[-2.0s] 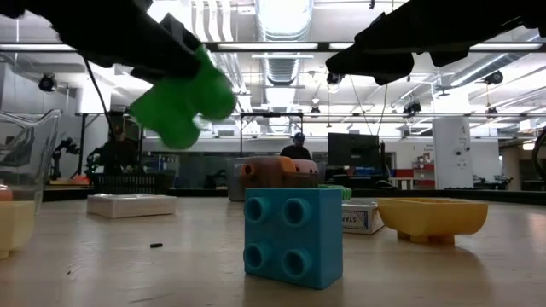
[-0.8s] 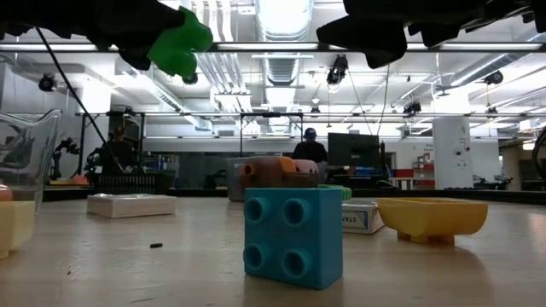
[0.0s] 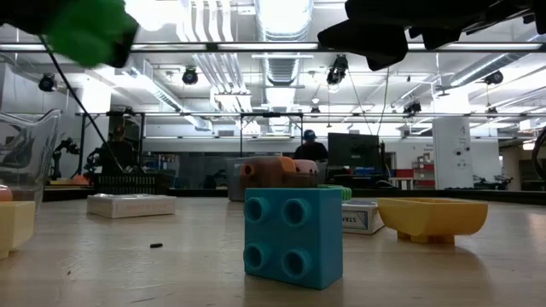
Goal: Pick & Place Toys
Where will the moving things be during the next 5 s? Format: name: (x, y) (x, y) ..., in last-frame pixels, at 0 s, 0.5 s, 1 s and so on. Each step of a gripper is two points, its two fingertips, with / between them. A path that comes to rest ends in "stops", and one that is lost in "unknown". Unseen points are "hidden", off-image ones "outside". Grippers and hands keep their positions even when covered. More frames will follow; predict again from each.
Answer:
robot's left gripper: (106, 9)/outside outside outside outside (92, 34)/outside (114, 29)/outside (132, 35)/(109, 10) (131, 56)/(112, 36) stops
robot's right gripper: (343, 16)/(321, 42) (344, 20)/(322, 45) (344, 20)/(322, 45) (344, 20)/(322, 45) (320, 23)/(308, 45) (325, 89)/(316, 96) (252, 103)/(245, 115) (62, 138)/(78, 149) outside outside outside

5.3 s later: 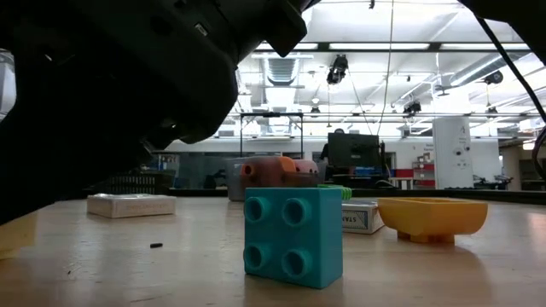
robot's left gripper: (131, 60)/(112, 38) (131, 60)/(112, 38) (131, 59)/(112, 39) (131, 58)/(110, 39) (106, 39)/(71, 15) (105, 36)/(76, 14) (105, 36)/(76, 14) (104, 35)/(75, 13) (95, 36)/(52, 11) stops
robot's right gripper: outside outside outside outside outside outside outside outside outside (216, 27)/(196, 72) (249, 57)/(261, 136)

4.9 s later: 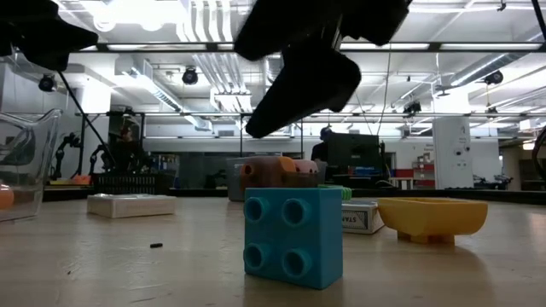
teal four-stud block: (293, 237) (293, 237) (290, 234) (283, 225) (264, 196) hidden hidden hidden hidden hidden hidden
robot's left gripper: (96, 37)/(55, 11) (96, 37)/(56, 12) (96, 37)/(57, 12) (97, 38)/(58, 12) (98, 38)/(60, 13) (98, 38)/(61, 14) (101, 39)/(67, 16) (105, 41)/(78, 21) (105, 41)/(77, 21) (104, 41)/(76, 21) (111, 51)/(86, 31)
robot's right gripper: (243, 59)/(254, 132) (269, 114)/(287, 184) (282, 241)/(298, 244) (292, 258)/(296, 253) (268, 216)/(269, 214) outside outside outside outside outside outside

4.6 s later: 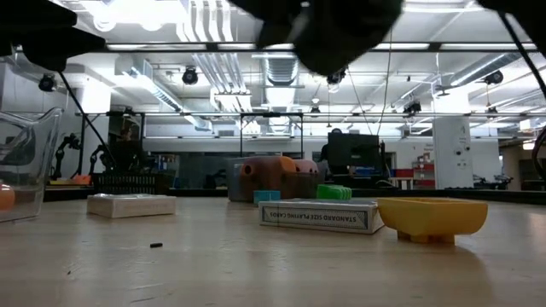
robot's left gripper: (103, 41)/(75, 20) (120, 58)/(96, 40) (214, 67)/(210, 58) (292, 108)/(308, 97) (314, 152)/(335, 146) (321, 168)/(343, 165) (312, 176)/(333, 175) (316, 175)/(337, 173) (337, 162)/(358, 159) (338, 166)/(360, 163) (343, 173)/(365, 174)
robot's right gripper: outside outside outside/(307, 10) outside outside outside stops

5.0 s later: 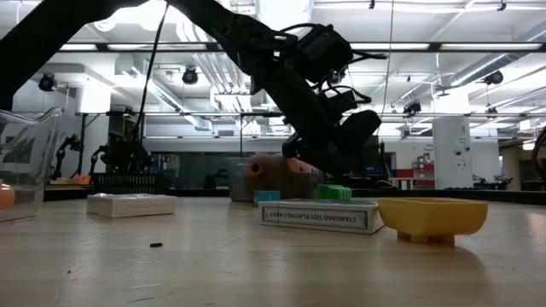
robot's left gripper: (343, 173)/(365, 174) (359, 162)/(383, 160) (350, 183)/(375, 181) (335, 192)/(357, 192) (342, 194)/(343, 194) (343, 188)/(343, 188) (332, 184)/(337, 185) (322, 181)/(347, 185) (316, 174)/(341, 180) (308, 180)/(333, 186) (310, 188)/(329, 194)

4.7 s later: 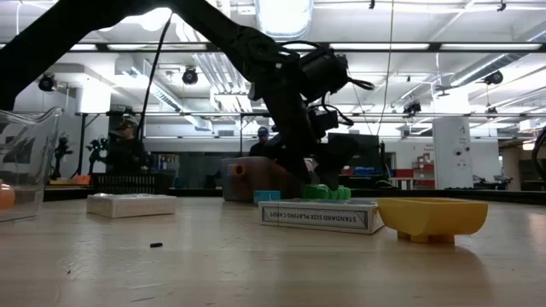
green studded block: (327, 194) (332, 194) (338, 194) (347, 194) (354, 195) (359, 195) (362, 195) stops
robot's left gripper: (309, 186)/(333, 193) (314, 190)/(324, 193) (324, 193)/(324, 193) (335, 186)/(335, 186) (335, 162)/(335, 162) (340, 114)/(341, 109) (333, 21)/(330, 9) (208, 24)/(199, 14) (180, 10)/outside (170, 22)/(160, 11) (153, 23)/(141, 13)
robot's right gripper: outside outside outside outside outside outside outside (321, 65)/(340, 84) (334, 132)/(366, 143) (344, 182)/(376, 179) (344, 192)/(379, 192)

